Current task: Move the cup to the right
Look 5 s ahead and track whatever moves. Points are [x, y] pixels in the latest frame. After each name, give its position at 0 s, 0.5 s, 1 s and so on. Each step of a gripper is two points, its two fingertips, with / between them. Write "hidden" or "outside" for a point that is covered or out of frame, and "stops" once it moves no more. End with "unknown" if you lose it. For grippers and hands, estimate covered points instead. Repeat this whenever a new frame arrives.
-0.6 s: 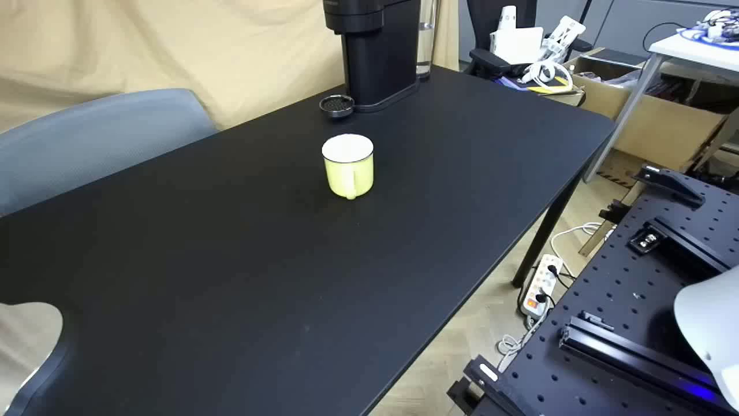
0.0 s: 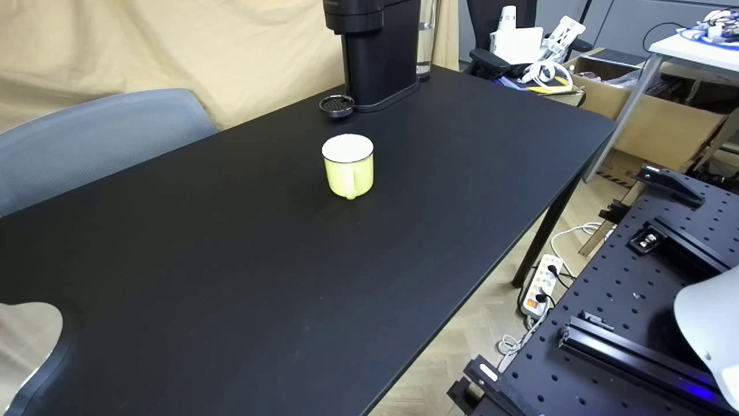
yellow enamel cup: [348, 165] [348, 165] [348, 165] [348, 165] [348, 165] [348, 165] [348, 165] [348, 165] [349, 169] [357, 148] [400, 115]
black two-finger gripper: outside outside outside [354, 85]/[410, 63] [346, 99]/[398, 78] [351, 123]/[400, 103] [357, 155]/[400, 135] [363, 165]/[388, 157] [369, 164]/[376, 161] [377, 142]/[384, 139] [420, 112]/[426, 110]

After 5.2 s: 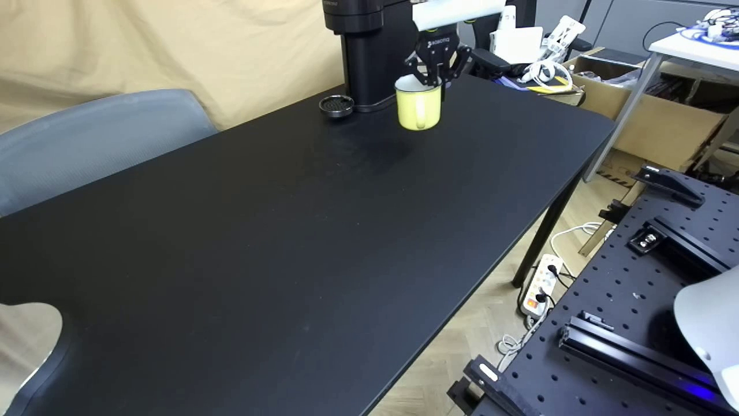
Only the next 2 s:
yellow enamel cup: [418, 102] [423, 110] [428, 119] stops
black two-finger gripper: [438, 99]/[443, 98] [441, 109]/[447, 109] [445, 118]/[450, 119] [434, 114]/[459, 115] [412, 92]/[457, 90]

